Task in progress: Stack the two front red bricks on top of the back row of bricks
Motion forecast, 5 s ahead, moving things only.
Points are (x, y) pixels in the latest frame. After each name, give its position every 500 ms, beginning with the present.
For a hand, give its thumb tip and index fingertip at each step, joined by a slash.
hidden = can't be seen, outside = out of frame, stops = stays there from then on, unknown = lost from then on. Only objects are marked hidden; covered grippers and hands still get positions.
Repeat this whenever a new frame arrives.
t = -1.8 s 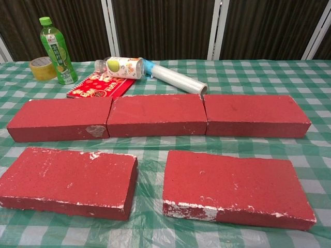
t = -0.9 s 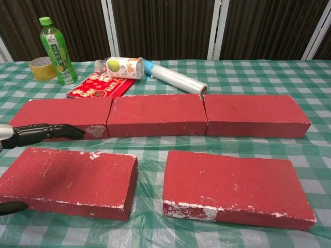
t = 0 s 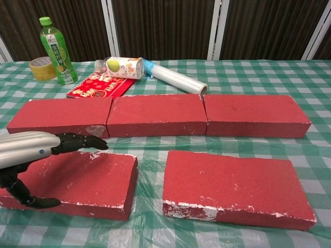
red brick with chipped edges: (67, 182) (67, 181) (67, 180) (65, 179) (65, 160) (76, 113) (99, 87) (111, 92) (111, 96) (109, 100) (107, 102)
left robot hand: (60, 203)/(108, 148) (57, 202)/(103, 149) (54, 199)/(99, 150) (50, 198)/(96, 148) (52, 181)/(94, 127) (68, 133)/(96, 79) (97, 100)/(114, 57) (109, 106)/(128, 65) (109, 109)/(129, 70) (107, 113)/(127, 75) (105, 114)/(126, 78)

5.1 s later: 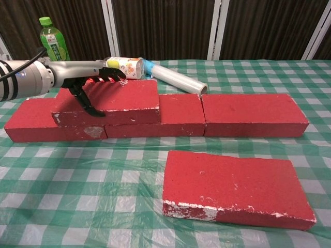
red brick with large white patch: (235, 189) (235, 189) (235, 189) (235, 189) (235, 189) (235, 189) (237, 177) (237, 138) (237, 86) (227, 88) (214, 97)
left robot hand: (105, 115)/(126, 78) (104, 113)/(126, 78) (94, 111)/(119, 71) (44, 123)/(68, 79) outside outside outside outside outside outside outside
right robot hand: outside outside outside (330, 199)/(286, 127) (288, 213)/(250, 137) (250, 221)/(220, 147) (245, 206)/(218, 139) (246, 160)/(216, 105) (246, 98)/(217, 60) (234, 97)/(210, 65) (222, 106)/(199, 75)

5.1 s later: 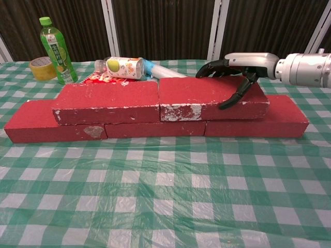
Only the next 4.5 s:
red brick with large white patch: (212, 99) (209, 99) (209, 99) (210, 101) (210, 101) (210, 101) (210, 101) (210, 101) (205, 101) (205, 101)
right robot hand: (219, 107)/(197, 76) (217, 107)/(193, 70) (217, 108)/(193, 70) (218, 110)/(194, 72) (220, 100)/(197, 60) (290, 86)/(265, 37) (295, 111)/(267, 66) (280, 118)/(254, 75) (273, 120)/(247, 77) (303, 112)/(274, 58)

